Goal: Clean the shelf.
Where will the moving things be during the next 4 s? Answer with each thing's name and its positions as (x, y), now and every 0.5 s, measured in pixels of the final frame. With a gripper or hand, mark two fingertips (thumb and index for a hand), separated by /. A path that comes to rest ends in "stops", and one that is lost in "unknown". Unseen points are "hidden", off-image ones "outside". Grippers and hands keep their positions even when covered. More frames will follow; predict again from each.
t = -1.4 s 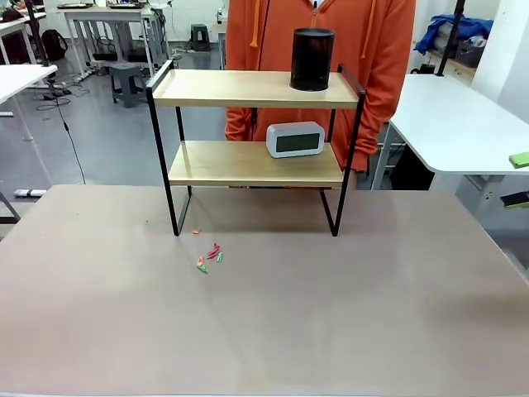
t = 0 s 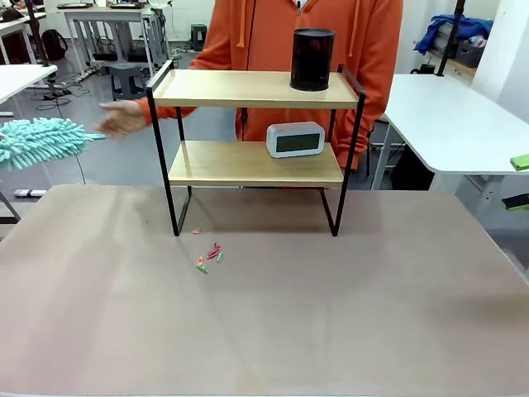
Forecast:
turquoise microfiber duster: (37, 143) (37, 140) (40, 139) (44, 137) (76, 99) (144, 45) (210, 41) (238, 39) (240, 38)
hand on the left: (99, 105)/(96, 127) (78, 124)/(80, 132) (83, 125)/(82, 129) (86, 124)/(85, 128) (118, 114)/(117, 119) (174, 101)/(175, 107) (208, 100)/(215, 107) (226, 99)/(236, 107) (231, 98)/(241, 106)
robot's left gripper: (21, 143)/(21, 150) (21, 142)/(20, 149) (20, 142)/(19, 149) (20, 128)/(17, 165) (26, 120)/(26, 160) (79, 127)/(88, 176) (112, 155)/(115, 202) stops
robot's right gripper: (504, 204)/(512, 165) (504, 204)/(512, 165) (504, 204)/(512, 165) (504, 204)/(512, 165) (504, 204)/(512, 165) (502, 205)/(510, 165) (387, 221)/(393, 178) (391, 217)/(399, 174) (392, 217)/(399, 174)

